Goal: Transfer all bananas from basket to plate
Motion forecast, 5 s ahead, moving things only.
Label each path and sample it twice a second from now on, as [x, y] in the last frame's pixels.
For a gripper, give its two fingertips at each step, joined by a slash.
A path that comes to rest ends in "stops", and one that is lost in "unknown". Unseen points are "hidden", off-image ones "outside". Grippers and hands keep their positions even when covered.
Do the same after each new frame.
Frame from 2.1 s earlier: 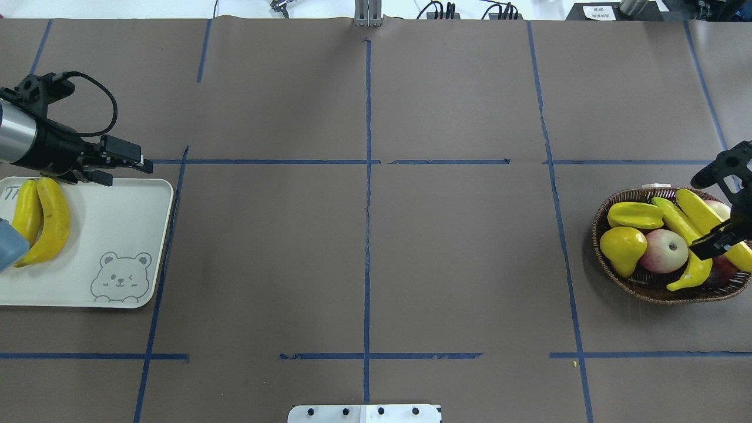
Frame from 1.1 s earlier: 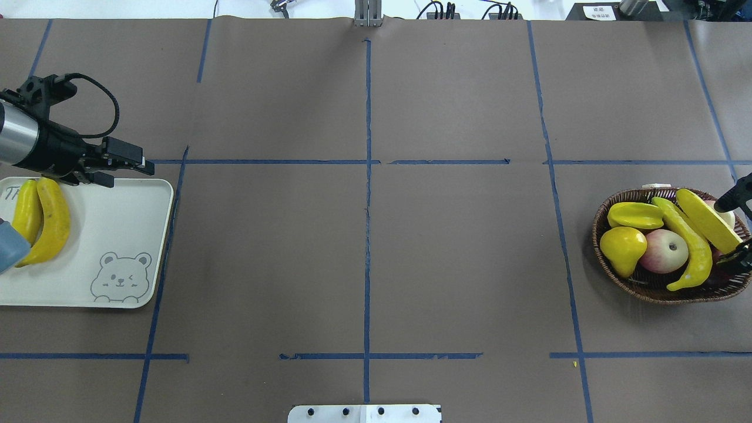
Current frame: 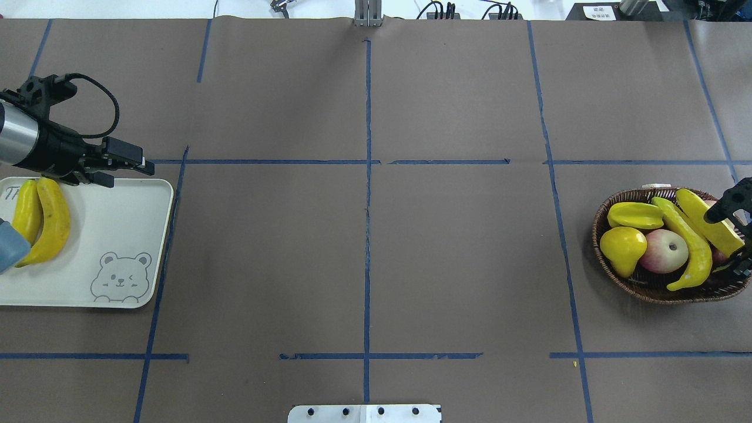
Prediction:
straighter yellow banana: [714, 227] [715, 226] [719, 218] [730, 199] [705, 175] [628, 152] [520, 160] [452, 183] [405, 204] [389, 208] [379, 210]
robot's left gripper: [115, 182]/[152, 171] [115, 183]/[152, 171] [115, 182]/[152, 171] [116, 182]/[154, 171] [144, 173]/[181, 160] [227, 171]/[264, 154] [274, 158]/[313, 140] [307, 152]/[347, 135] [326, 148]/[366, 131] [346, 158]/[387, 142] [352, 166]/[392, 151]
robot's right gripper: [721, 271]/[751, 242] [724, 271]/[747, 247] [736, 257]/[750, 241] [743, 243]/outside [693, 211]/[710, 200] [593, 189]/[612, 182] [489, 199]/[508, 193] [426, 218]/[446, 212] [392, 237]/[412, 230] [374, 240]/[394, 233] [371, 240]/[391, 232]

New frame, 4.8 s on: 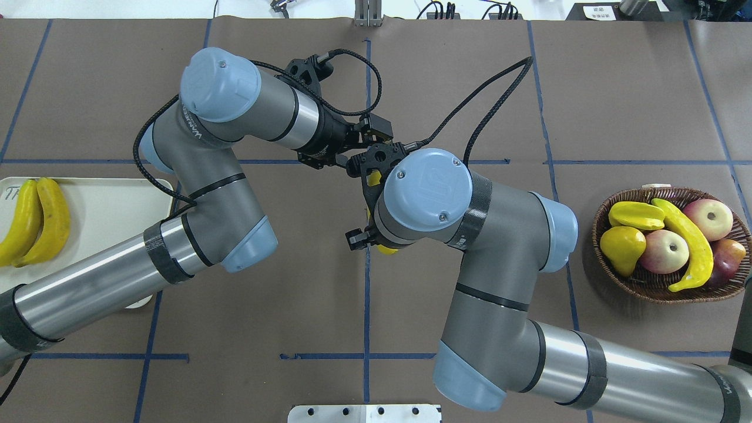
straighter yellow banana: [380, 210] [379, 210] [378, 210] [378, 210] [372, 212] [352, 213] [323, 212] [258, 216] [184, 223] [110, 229] [82, 236]
robot's left gripper: [349, 165]/[390, 149] [358, 169]/[395, 155] [367, 170]/[395, 160] [375, 171]/[391, 165] [372, 172]/[388, 167] [347, 180]/[363, 174] [316, 176]/[333, 170] [264, 181]/[284, 177] [166, 185]/[188, 184] [89, 190]/[113, 191] [58, 202]/[81, 199]
robot's right gripper: [371, 240]/[391, 232] [370, 240]/[391, 232] [370, 240]/[391, 232] [370, 239]/[390, 231] [364, 239]/[402, 225] [375, 222]/[423, 207] [406, 209]/[454, 197] [431, 208]/[478, 197] [436, 209]/[483, 198] stops

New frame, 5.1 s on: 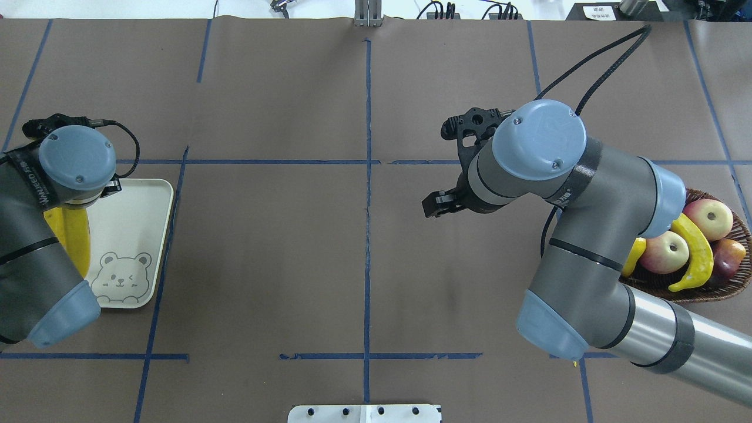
robot's left gripper: [57, 202]/[80, 198] [52, 201]/[74, 198] [33, 207]/[57, 205] [22, 202]/[79, 202] [65, 194]/[120, 194] [143, 196]/[196, 194] [170, 204]/[222, 202] [175, 209]/[227, 208] [178, 210]/[231, 209] stops
robot's right gripper: [437, 212]/[484, 200] [436, 212]/[483, 201] [437, 212]/[484, 201] [437, 212]/[484, 201] [442, 204]/[489, 194] [482, 189]/[530, 179] [587, 213]/[634, 194] [664, 243]/[712, 225] [667, 244]/[719, 237] [653, 251]/[705, 249] [652, 254]/[704, 252]

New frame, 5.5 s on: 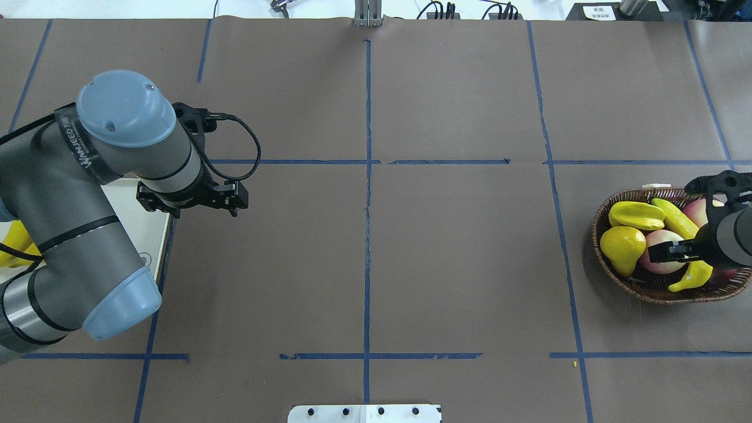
curved yellow banana: [691, 244] [691, 244] [691, 244] [691, 246] [691, 247] [693, 249] [695, 251] [695, 253] [697, 247] [705, 230] [697, 191]
robot's right gripper: [657, 257]/[710, 254] [668, 267]/[722, 262] [667, 279]/[721, 272] [670, 283]/[718, 276] [671, 281]/[714, 274] [682, 281]/[726, 275] [686, 288]/[729, 282] [692, 286]/[726, 281] [701, 274]/[728, 270] [720, 253]/[746, 250] [711, 216]/[737, 213]

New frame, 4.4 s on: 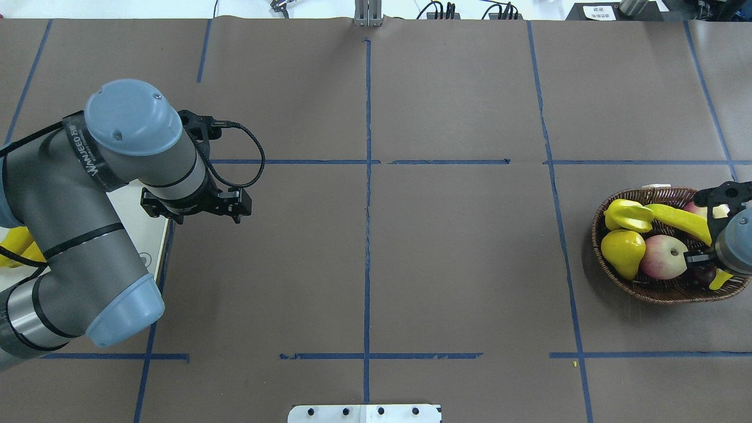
curved yellow banana: [701, 236] [701, 203] [652, 175] [584, 170] [513, 179] [437, 187] [414, 192] [400, 196] stops
robot's left gripper: [183, 219]/[235, 219] [184, 220]/[236, 219] [197, 220]/[249, 220] [240, 218]/[291, 210] [290, 205]/[334, 183] [336, 184]/[372, 149] [360, 171]/[391, 132] [367, 174]/[399, 137] [370, 184]/[401, 149] [380, 188]/[402, 164] [380, 189]/[399, 167]
robot's right gripper: [714, 261]/[739, 258] [722, 226]/[749, 224] [660, 193]/[685, 191] [565, 201]/[587, 202] [481, 215]/[503, 218] [441, 228]/[462, 232] [415, 238]/[436, 242] [408, 241]/[429, 245] stops

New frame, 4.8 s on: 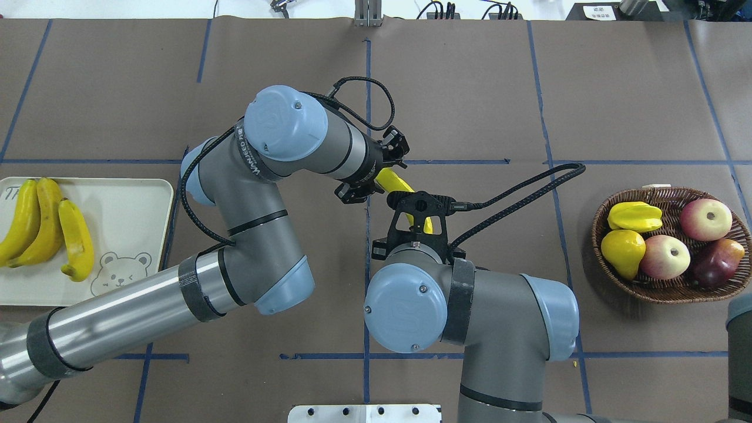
curved yellow banana: [404, 200] [399, 202] [394, 203] [381, 206] [364, 206] [313, 210] [226, 219] [163, 224] [129, 221] [121, 227] [121, 227]
robot's left gripper: [380, 189]/[401, 165] [381, 186]/[392, 172] [363, 183]/[375, 170] [341, 178]/[353, 165] [336, 179]/[348, 166] [291, 175]/[303, 162] [198, 187]/[213, 176] [120, 194]/[136, 185] [109, 189]/[124, 181] [82, 186]/[108, 176] [54, 173]/[102, 163]
robot's right gripper: [410, 241]/[431, 244] [410, 240]/[431, 242] [404, 229]/[450, 235] [401, 224]/[454, 233] [395, 227]/[450, 236] [420, 207]/[475, 215] [473, 192]/[527, 194] [488, 194]/[542, 194] [487, 195]/[542, 194] [487, 195]/[542, 194] [510, 183]/[565, 180]

